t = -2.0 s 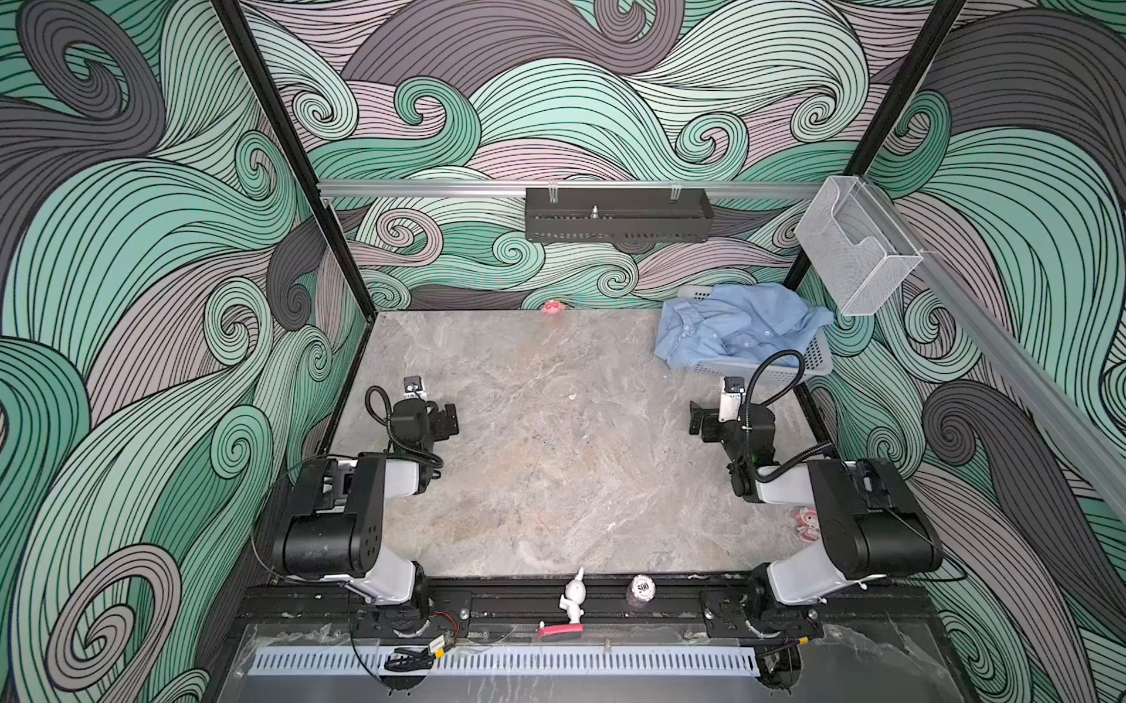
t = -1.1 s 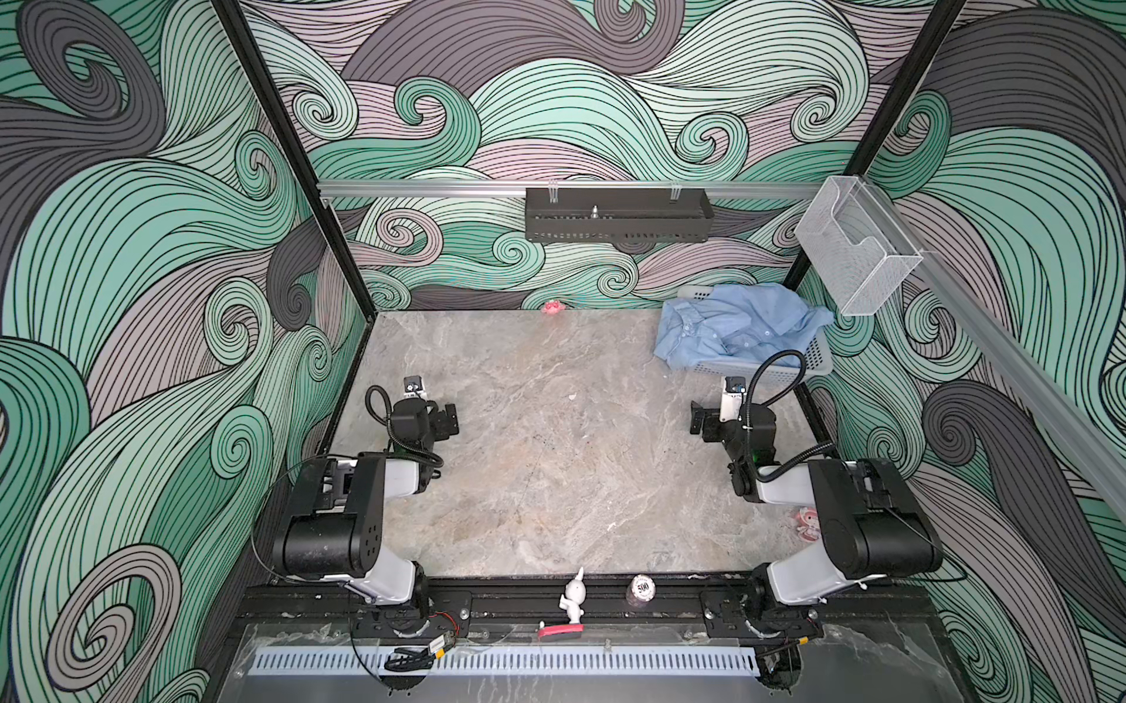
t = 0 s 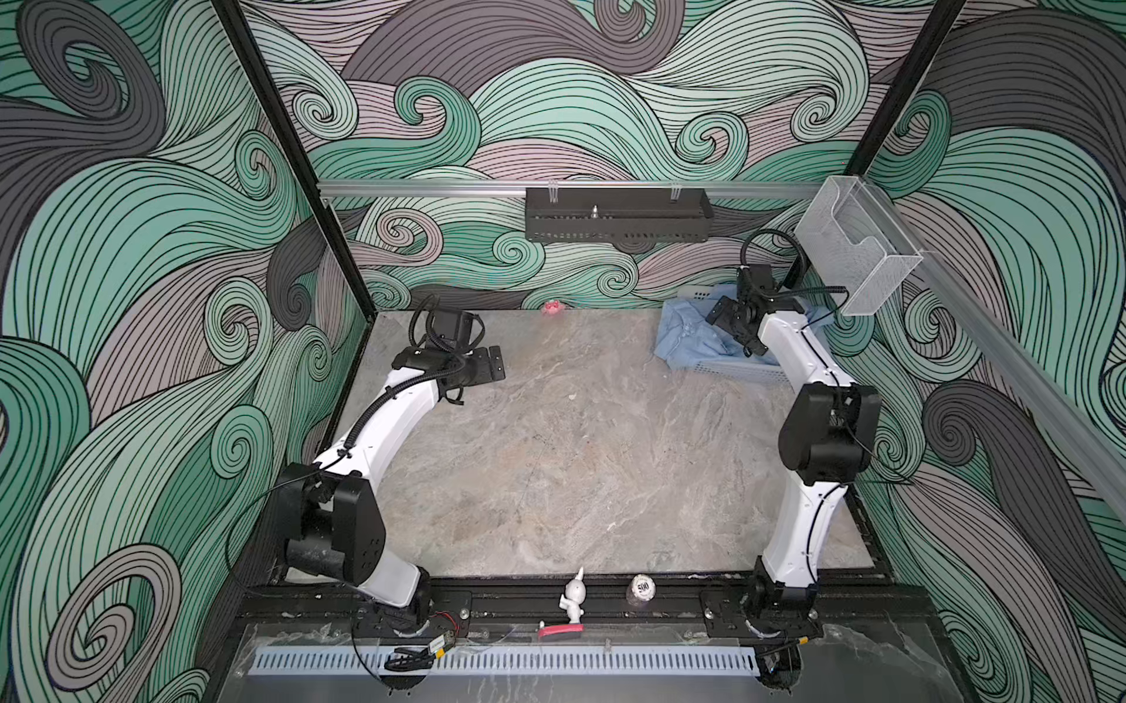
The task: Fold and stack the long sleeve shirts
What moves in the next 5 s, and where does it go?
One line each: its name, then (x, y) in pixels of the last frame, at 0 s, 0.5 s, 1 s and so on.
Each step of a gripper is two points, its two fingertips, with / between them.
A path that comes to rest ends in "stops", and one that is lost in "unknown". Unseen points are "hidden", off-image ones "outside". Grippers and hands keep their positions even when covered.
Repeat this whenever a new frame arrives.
light blue long sleeve shirt: (735, 327) (735, 329) (730, 325) (705, 258) (604, 290) (520, 377) (544, 397) (567, 418) (574, 421) (585, 417) (591, 415)
robot's left gripper: (457, 374)/(498, 364) (464, 373)/(505, 364) (465, 373)/(506, 365) (437, 360)/(484, 351) (407, 374)/(457, 362) (386, 382)/(437, 365) (399, 390)/(448, 375) (387, 416)/(436, 396) (373, 425)/(423, 402) (386, 424)/(434, 403) (472, 441)/(507, 423)
robot's right gripper: (721, 317)/(755, 340) (712, 321)/(738, 346) (718, 323)/(719, 325) (745, 191)/(748, 193) (603, 258)/(605, 259) (533, 341)/(534, 344) (623, 368)/(656, 383) (531, 437)/(557, 426) (540, 434)/(562, 426) (570, 414)/(571, 414) (658, 412)/(658, 412)

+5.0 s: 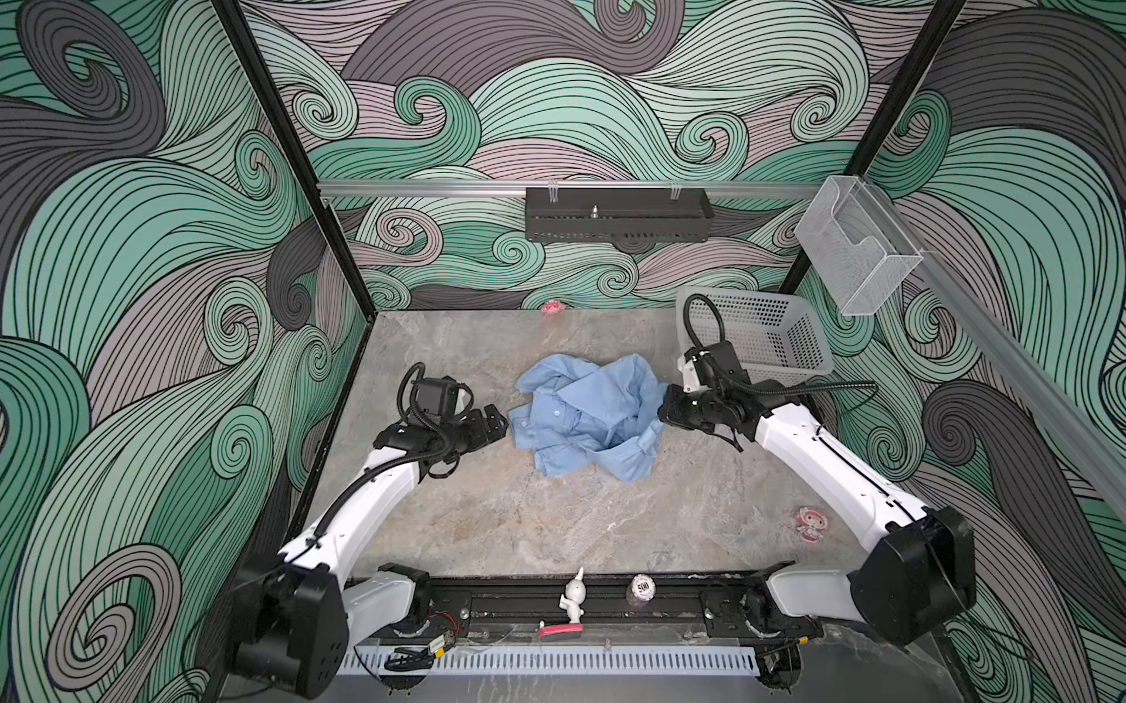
light blue long sleeve shirt: (591, 415) (599, 412) (604, 411) (605, 409) (605, 409) (607, 409) (575, 406) (528, 424) (542, 443) (542, 442) (545, 434)
robot's left gripper: (472, 441)/(507, 423) (513, 453)/(534, 440) (514, 437)/(538, 422) (530, 458)/(550, 444) (540, 439)/(553, 432) (540, 448)/(552, 443) (463, 377)/(463, 377) (395, 419)/(395, 419) (431, 461)/(431, 461) (431, 460)/(431, 460) (426, 444)/(426, 444)
robot's right gripper: (658, 412)/(658, 412) (667, 400)/(667, 400) (671, 397)/(672, 397) (676, 397)/(676, 397) (676, 399)/(676, 399) (677, 399)/(677, 399) (676, 392)/(676, 392) (696, 417)/(701, 420) (672, 424)/(702, 430) (595, 429)/(618, 417) (599, 403)/(599, 403)

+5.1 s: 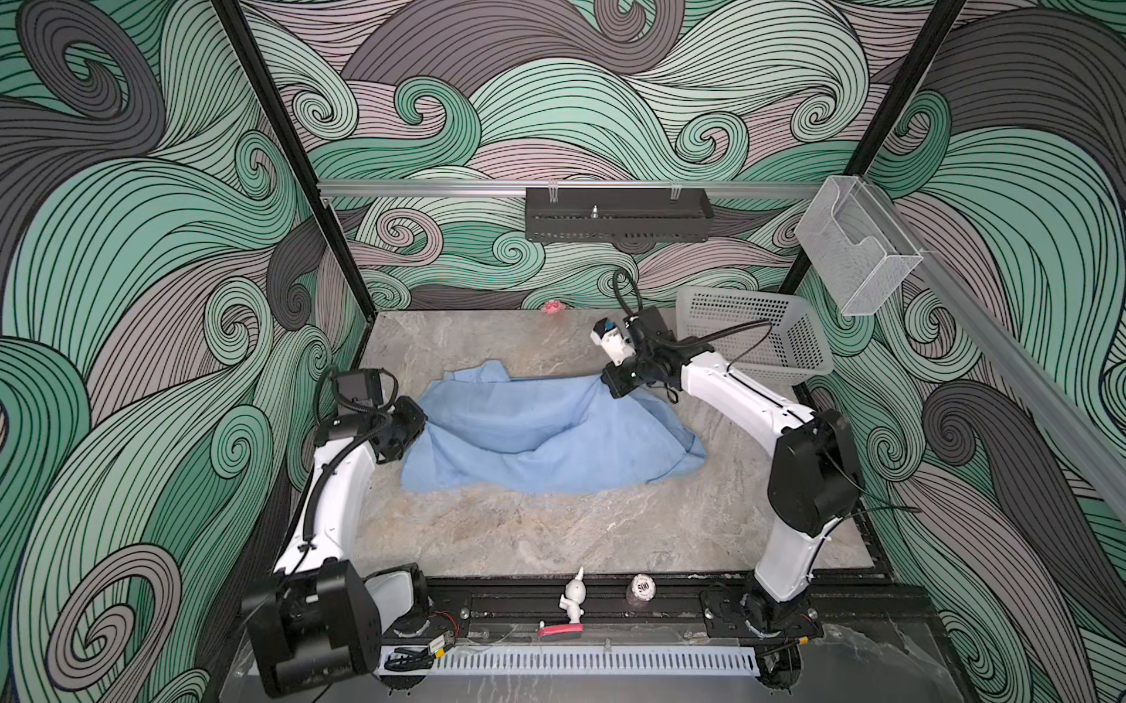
light blue long sleeve shirt: (545, 432) (552, 318) (535, 337) (543, 385) (551, 427) (554, 427) (554, 427) (554, 427) (555, 428) (557, 433) (565, 451)
robot's left gripper: (423, 424)/(423, 424) (412, 261)/(412, 260) (432, 369)/(432, 369) (426, 462)/(427, 462) (411, 473)/(430, 449) (441, 457)/(454, 439) (441, 457)/(455, 438) (441, 457)/(455, 438) (438, 453)/(452, 433) (433, 446)/(447, 426) (425, 448)/(439, 428)
robot's right gripper: (603, 380)/(604, 379) (652, 211)/(652, 211) (646, 351)/(647, 351) (677, 459)/(678, 459) (671, 481)/(697, 474) (672, 392)/(700, 400) (625, 367)/(649, 375) (642, 379)/(645, 380) (643, 398)/(643, 398) (570, 546)/(570, 545) (533, 567)/(558, 527)

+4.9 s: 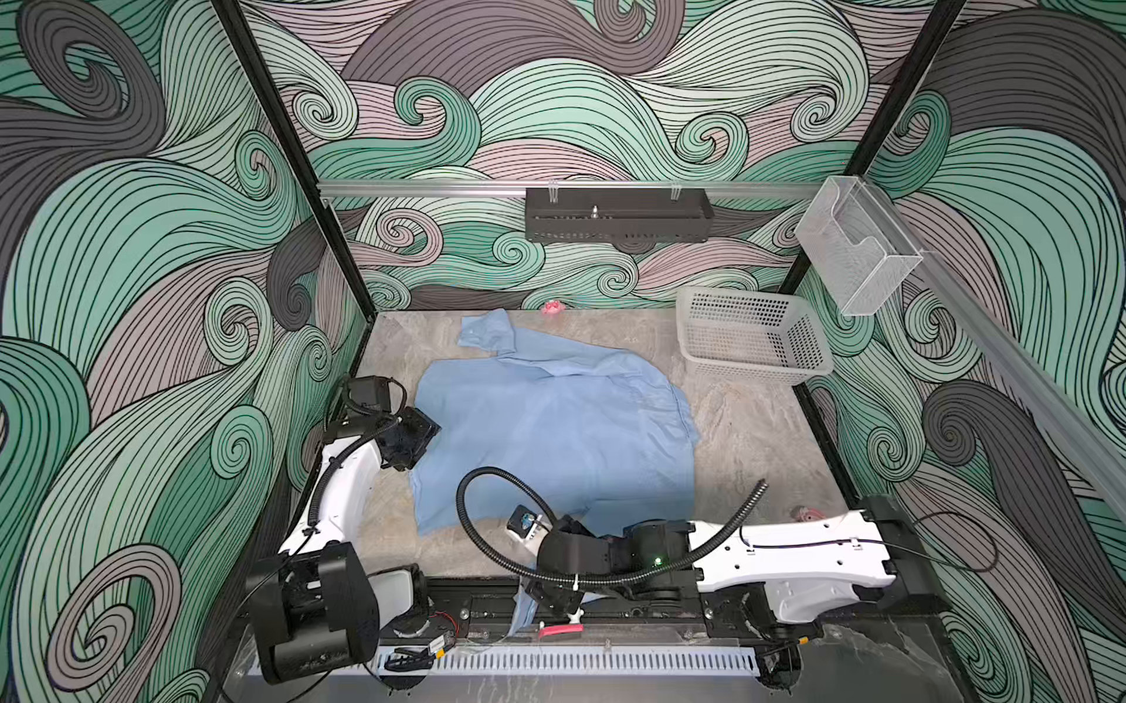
robot's left gripper: (425, 448)/(439, 427) (442, 450)/(455, 432) (447, 435)/(459, 420) (444, 461)/(458, 444) (455, 392)/(475, 375) (516, 372)/(535, 359) (538, 349)/(538, 348) (556, 282)/(556, 282) (529, 313)/(550, 299) (451, 381)/(469, 365) (453, 392)/(468, 379)
robot's right gripper: (525, 581)/(548, 539) (639, 436)/(665, 438) (649, 436)/(674, 443) (657, 456)/(682, 464) (651, 440)/(679, 448) (648, 448)/(676, 454) (651, 463)/(671, 468) (651, 464)/(666, 467) (645, 456)/(668, 461) (651, 434)/(667, 439) (652, 430)/(666, 435)

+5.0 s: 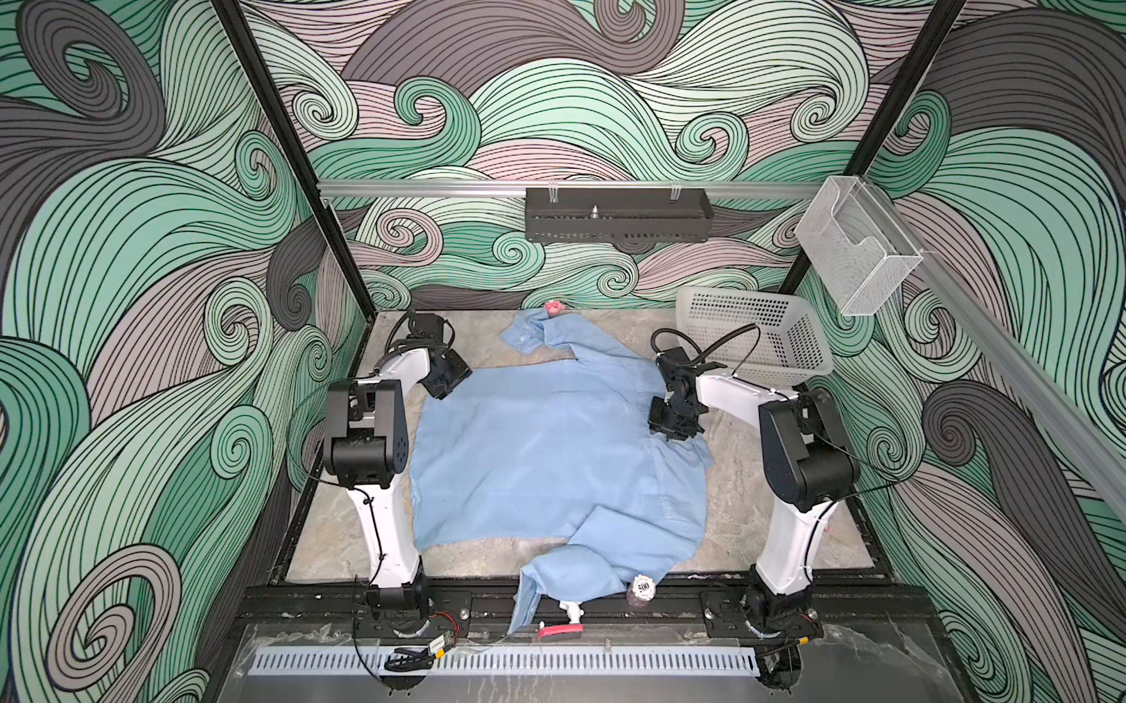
light blue long sleeve shirt: (563, 460) (561, 443) (561, 432) stops
robot's left gripper: (452, 390)/(467, 376) (451, 380)/(466, 368) (450, 366)/(468, 351) (399, 380)/(425, 354) (416, 506)/(436, 473) (415, 516)/(427, 487) (422, 493)/(422, 493) (429, 482)/(429, 482) (431, 482)/(432, 482) (426, 473)/(426, 473) (422, 465)/(422, 465)
robot's right gripper: (653, 432)/(667, 436) (642, 403)/(655, 408) (640, 396)/(657, 402) (658, 383)/(687, 395) (675, 459)/(704, 475) (670, 471)/(699, 487) (669, 480)/(699, 496) (664, 536)/(689, 552) (642, 548)/(662, 561) (646, 533)/(646, 533) (668, 505)/(669, 505)

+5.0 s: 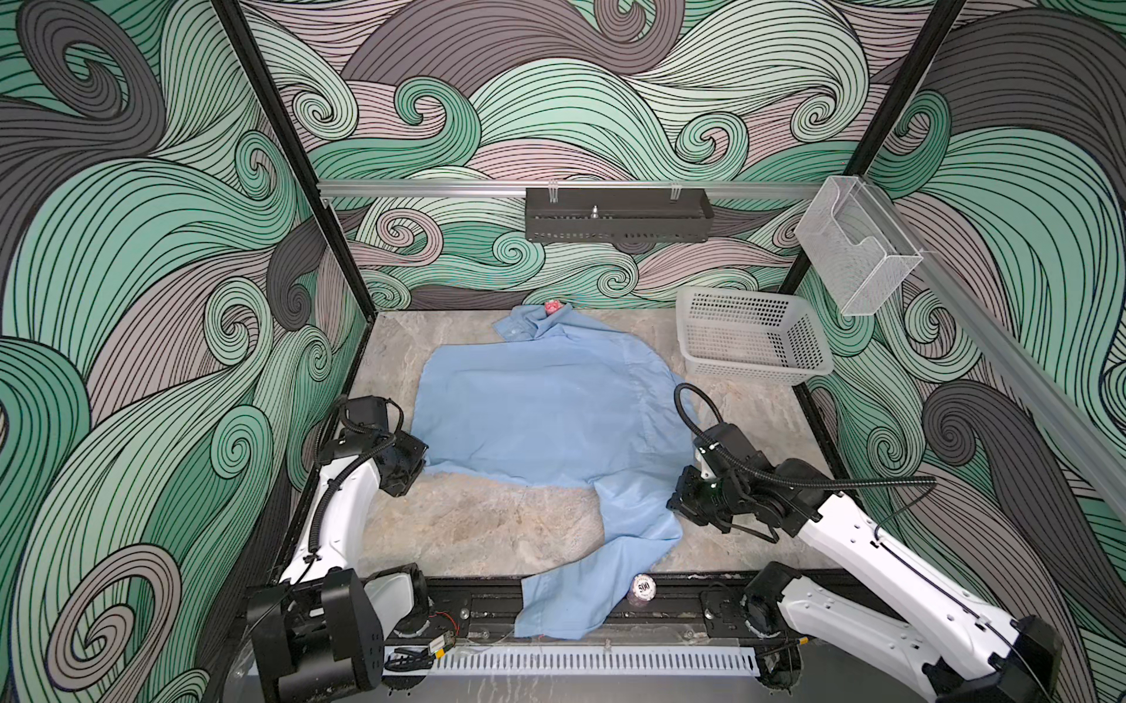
light blue long sleeve shirt: (558, 432) (563, 420) (560, 409) stops
robot's left gripper: (422, 465)/(422, 465) (421, 446)/(421, 446) (421, 425)/(422, 424) (426, 417)/(426, 416) (426, 417)/(427, 417) (426, 416)/(426, 416) (421, 420)/(431, 404) (443, 421)/(451, 412) (487, 439)/(504, 425) (566, 489)/(588, 489) (576, 509)/(588, 512)
robot's right gripper: (668, 505)/(669, 505) (672, 459)/(673, 459) (657, 421)/(657, 422) (649, 399)/(650, 399) (646, 399)/(647, 399) (645, 382)/(645, 382) (638, 380)/(655, 389) (657, 411)/(666, 416) (655, 434)/(667, 441) stops

